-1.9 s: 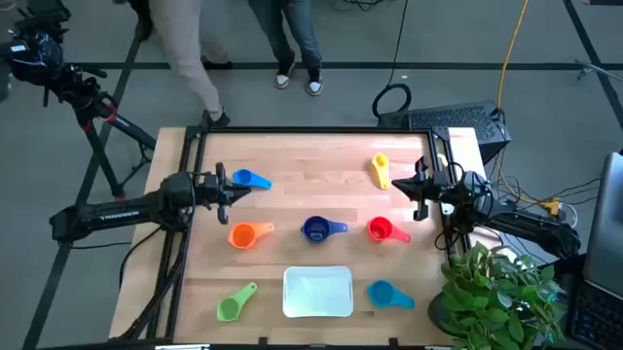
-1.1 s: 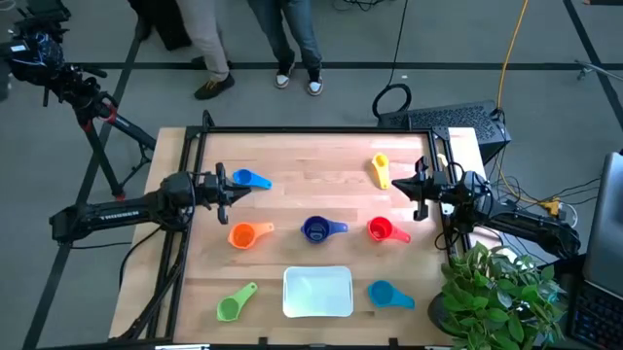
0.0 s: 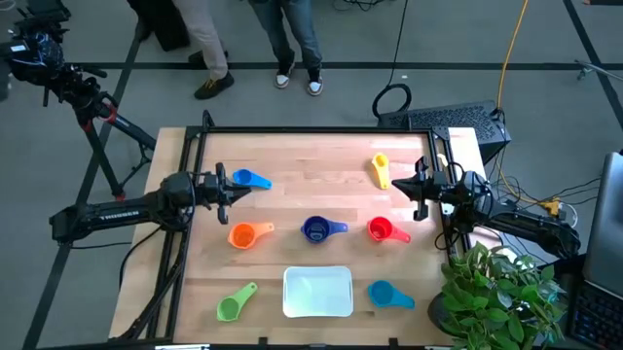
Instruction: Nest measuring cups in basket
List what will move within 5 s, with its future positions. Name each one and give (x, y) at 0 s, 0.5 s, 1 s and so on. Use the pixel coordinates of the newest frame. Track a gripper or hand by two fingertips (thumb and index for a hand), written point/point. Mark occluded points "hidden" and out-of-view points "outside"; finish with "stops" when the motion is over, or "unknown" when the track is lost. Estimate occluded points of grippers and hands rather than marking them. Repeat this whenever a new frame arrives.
orange measuring cup: (248, 234) (248, 234) (248, 234) (248, 234) (248, 234) (248, 234) (248, 234) (248, 234) (248, 234) (251, 231) (259, 214)
hand on the left: outside outside (127, 10)/(123, 17) (140, 40)/(136, 48) (153, 70)/(150, 79) (166, 100)/(164, 110) (121, 89)/(116, 100) (75, 79)/(68, 90) (29, 68)/(20, 80) stops
hand on the right: outside outside (142, 9)/(133, 13) (152, 39)/(146, 45) (162, 68)/(158, 77) (171, 98)/(170, 110) (132, 81)/(129, 92) (92, 63)/(87, 74) (53, 46)/(46, 55) stops
robot's left gripper: (252, 189)/(252, 191) (252, 189)/(252, 191) (252, 189)/(252, 191) (251, 188)/(251, 190) (250, 188)/(250, 190) (241, 193)/(241, 195) (244, 217)/(246, 228) (239, 222)/(242, 230) (239, 226)/(240, 228) (244, 228)/(244, 228) (251, 206)/(251, 207)
robot's right gripper: (391, 184)/(391, 184) (392, 183)/(392, 183) (391, 177)/(391, 177) (374, 174)/(374, 174) (353, 181)/(353, 178) (350, 185)/(349, 172) (350, 186)/(349, 174) (351, 187)/(349, 174) (351, 188)/(350, 176) (350, 187)/(349, 175) (339, 185)/(338, 173)

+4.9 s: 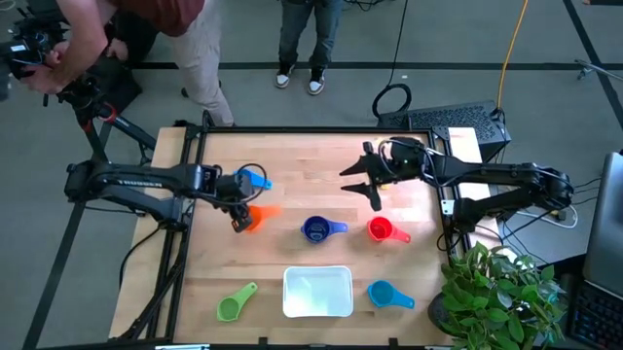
orange measuring cup: (256, 217) (270, 202) (279, 200) (287, 198) (292, 201) (294, 203) (294, 204) (296, 205) (305, 208) (319, 211) (322, 221)
hand on the left: (29, 68)/(20, 80) (25, 70)/(20, 82) (45, 83)/(37, 95) (77, 92)/(68, 103) (121, 60)/(113, 69) (119, 25)/(114, 34) (115, 16)/(109, 25) (119, 25)/(111, 33) (118, 46)/(107, 53) (104, 55)/(95, 60) (106, 43)/(99, 47)
hand on the right: (56, 47)/(47, 57) (55, 48)/(48, 57) (32, 27)/(25, 36) (14, 10)/(7, 19) outside outside outside outside (140, 70)/(146, 80) (144, 93)/(146, 102) (123, 78)/(113, 84)
robot's left gripper: (248, 210)/(248, 210) (261, 195)/(261, 195) (273, 190)/(273, 190) (277, 189)/(277, 189) (281, 193)/(281, 193) (284, 195)/(284, 195) (283, 194)/(284, 196) (282, 193)/(284, 197) (276, 185)/(277, 190) (280, 185)/(282, 190) (283, 189)/(284, 194)
robot's right gripper: (341, 186)/(340, 174) (329, 191)/(327, 178) (318, 197)/(316, 181) (307, 203)/(305, 182) (304, 204)/(302, 186) (304, 202)/(303, 193) (304, 202)/(303, 194) (307, 204)/(306, 196) (315, 209)/(314, 201) (332, 216)/(331, 208) (332, 223)/(332, 215)

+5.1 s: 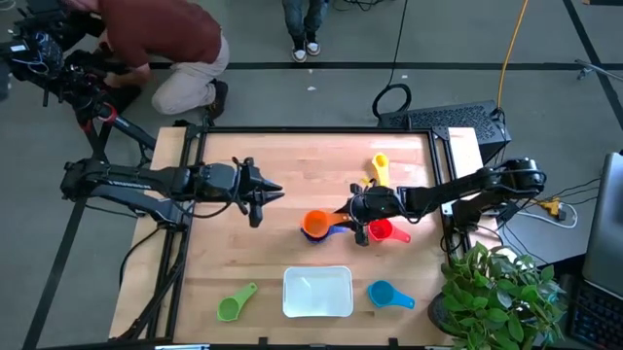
red measuring cup: (386, 230) (386, 230) (386, 230) (386, 230) (386, 230) (390, 231) (390, 230) (364, 219) (337, 216) (332, 221) (328, 226)
hand on the left: (106, 41)/(100, 45) (92, 28)/(82, 30) (78, 11)/(70, 18) (77, 13)/(68, 20) (74, 16)/(64, 25) (93, 42)/(84, 47) (95, 48)/(86, 52) (95, 61)/(85, 64) (109, 64)/(100, 69) stops
hand on the right: (119, 75)/(106, 81) (86, 61)/(75, 60) (74, 54)/(64, 59) (74, 50)/(64, 56) (80, 51)/(71, 57) (98, 52)/(89, 56) (103, 56)/(95, 59) (114, 74)/(107, 74) (114, 76)/(106, 81) (121, 78)/(112, 82) (127, 80)/(119, 83)
robot's right gripper: (332, 224)/(331, 216) (332, 231)/(331, 219) (342, 227)/(341, 210) (388, 221)/(391, 209) (385, 225)/(389, 215) (386, 228)/(390, 219) (385, 223)/(386, 223) (355, 206)/(355, 206) (324, 207)/(324, 207) (318, 218)/(318, 218) (318, 214)/(318, 214)

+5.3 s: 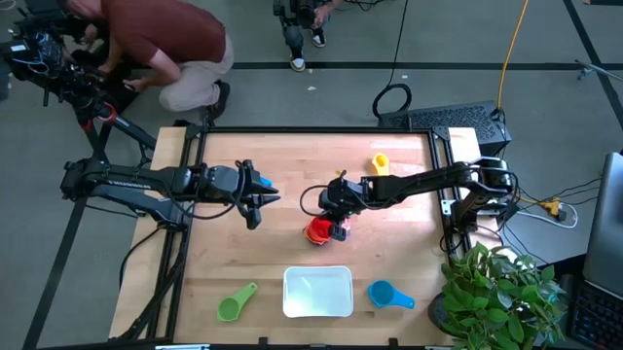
teal measuring cup: (387, 296) (387, 296) (387, 296) (387, 296) (387, 296) (387, 296) (387, 296) (388, 293) (389, 288) (383, 277) (354, 242)
hand on the left: (106, 68)/(98, 73) (101, 72)/(93, 76) (102, 63)/(94, 69) outside outside outside (65, 78)/(60, 97) (55, 78)/(49, 93) (37, 77)/(31, 87) (23, 77)/(17, 82) (24, 77)/(17, 82)
hand on the right: (131, 82)/(124, 84) (138, 76)/(130, 78) (143, 62)/(135, 65) outside outside outside (98, 62)/(88, 70) (108, 57)/(99, 65) (124, 48)/(117, 56) (137, 41)/(131, 50) (135, 41)/(129, 50)
robot's left gripper: (279, 192)/(280, 197) (279, 194)/(280, 199) (261, 211)/(262, 215) (245, 243)/(246, 247) (249, 247)/(250, 251) (258, 237)/(259, 242) stops
robot's right gripper: (319, 217)/(319, 216) (318, 220)/(319, 213) (332, 205)/(333, 196) (362, 197)/(363, 189) (372, 233)/(372, 225) (385, 264)/(385, 256) (385, 284)/(385, 276) (384, 289)/(385, 281) (386, 287)/(386, 287) (375, 259)/(375, 259) (344, 211)/(344, 211)

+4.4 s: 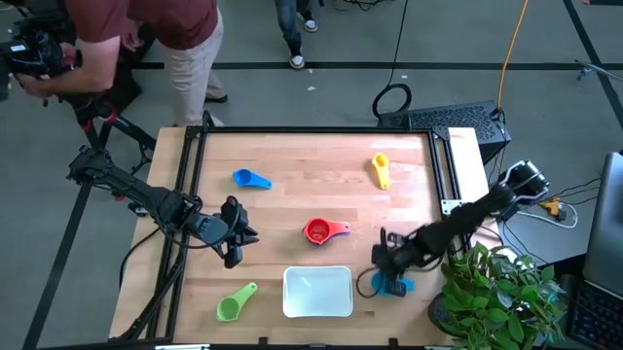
teal measuring cup: (389, 284) (360, 249) (335, 222) (329, 227) (325, 229) stops
hand on the left: (23, 77)/(17, 82) (24, 77)/(17, 82) (24, 78)/(17, 81) (24, 77)/(16, 80) (24, 77)/(16, 80) (24, 78)/(16, 80) (23, 77)/(15, 80) (23, 79)/(17, 82) (22, 78)/(17, 82) (25, 75)/(21, 84) (79, 70)/(77, 81)
hand on the right: (137, 41)/(131, 50) (135, 41)/(129, 50) (134, 41)/(128, 50) (136, 44)/(131, 54) (137, 46)/(132, 56) (140, 46)/(135, 56) (143, 46)/(137, 55) (144, 46)/(138, 55) (147, 46)/(141, 55) (146, 45)/(140, 54) (158, 68)/(153, 77)
robot's left gripper: (258, 235)/(259, 240) (258, 235)/(259, 240) (258, 235)/(259, 240) (258, 235)/(259, 240) (258, 235)/(259, 240) (258, 236)/(258, 241) (236, 267)/(238, 271) (229, 300)/(231, 304) (222, 300)/(224, 304) (222, 301)/(224, 305) (217, 296)/(221, 301)
robot's right gripper: (381, 272)/(381, 272) (350, 215)/(350, 215) (325, 212)/(325, 212) (322, 219)/(322, 219) (317, 220)/(317, 218) (318, 221)/(317, 216) (328, 210)/(328, 205) (341, 208)/(341, 202) stops

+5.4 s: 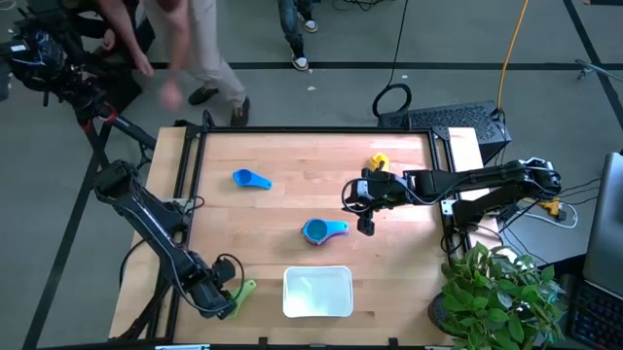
green measuring cup: (234, 300) (233, 302) (237, 292) (261, 252) (291, 218) (311, 218) (320, 223) (321, 231) stops
hand on the left: (149, 66)/(149, 76) (170, 111)/(167, 118) (169, 99)/(165, 108) (120, 77)/(113, 91) (59, 76)/(51, 95) (32, 86)/(26, 103) (32, 83)/(25, 102) (28, 78)/(21, 99) stops
hand on the right: (176, 98)/(171, 108) (186, 114)/(187, 123) (191, 99)/(190, 108) (128, 68)/(122, 76) (72, 50)/(65, 56) (74, 53)/(67, 59) (77, 51)/(68, 56) outside outside outside outside
robot's left gripper: (217, 292)/(226, 303) (218, 301)/(222, 306) (224, 297)/(224, 297) (247, 237)/(247, 238) (285, 208)/(285, 208) (303, 209)/(303, 209) (315, 215)/(315, 216) (312, 216)/(313, 220) (286, 191)/(286, 202) (243, 165)/(246, 174) (238, 165)/(240, 173)
robot's right gripper: (342, 209)/(342, 203) (342, 209)/(342, 203) (342, 208)/(342, 203) (344, 204)/(344, 198) (358, 180)/(360, 175) (364, 175)/(366, 170) (366, 179)/(368, 175) stops

